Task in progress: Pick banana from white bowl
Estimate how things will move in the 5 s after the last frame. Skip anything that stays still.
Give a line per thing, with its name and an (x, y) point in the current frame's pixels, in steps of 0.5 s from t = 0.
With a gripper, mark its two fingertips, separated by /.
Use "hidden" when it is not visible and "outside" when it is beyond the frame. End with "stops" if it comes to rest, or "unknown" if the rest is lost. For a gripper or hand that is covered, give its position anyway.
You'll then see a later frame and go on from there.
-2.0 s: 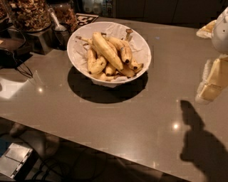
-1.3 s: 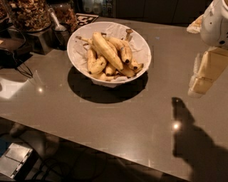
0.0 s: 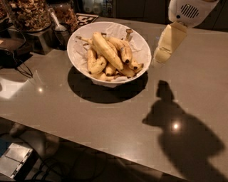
robot gripper: (156, 65)/(172, 18) (142, 58)/(159, 20) (135, 53)/(152, 24) (131, 48)/(147, 27) (125, 47)/(140, 30) (122, 43)/(133, 31) (116, 43)/(128, 32) (115, 45)/(128, 34) (118, 47)/(128, 39) (120, 49)/(131, 38) (120, 49)/(133, 37)

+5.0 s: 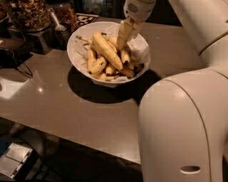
robot gripper: (120, 49)/(133, 37) (120, 49)/(133, 37) (120, 49)/(134, 37) (120, 49)/(134, 37) (120, 49)/(136, 36) (119, 46)/(135, 32) (115, 40)/(130, 20) (112, 36)/(126, 9) (106, 34)/(121, 3) (104, 34)/(125, 8) (110, 33)/(134, 12)

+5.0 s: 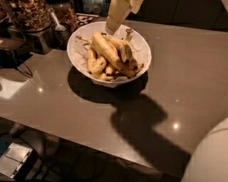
robot gripper: (110, 33)/(134, 12) (114, 33)/(130, 22) (115, 35)/(130, 27) (115, 37)/(131, 29) (114, 40)/(133, 31) (115, 43)/(133, 34) (117, 47)/(135, 37) (119, 49)/(134, 40) (119, 50)/(132, 43) (119, 51)/(129, 45) (121, 49)/(129, 43)

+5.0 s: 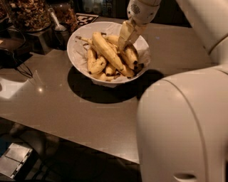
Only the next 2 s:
banana with blue sticker: (124, 47) (130, 44) (135, 43) (140, 39) (146, 34)
robot gripper: (121, 49)/(129, 43) (127, 44)/(134, 39) (131, 41)/(138, 36) (137, 37)/(143, 32) (144, 32)/(150, 28)

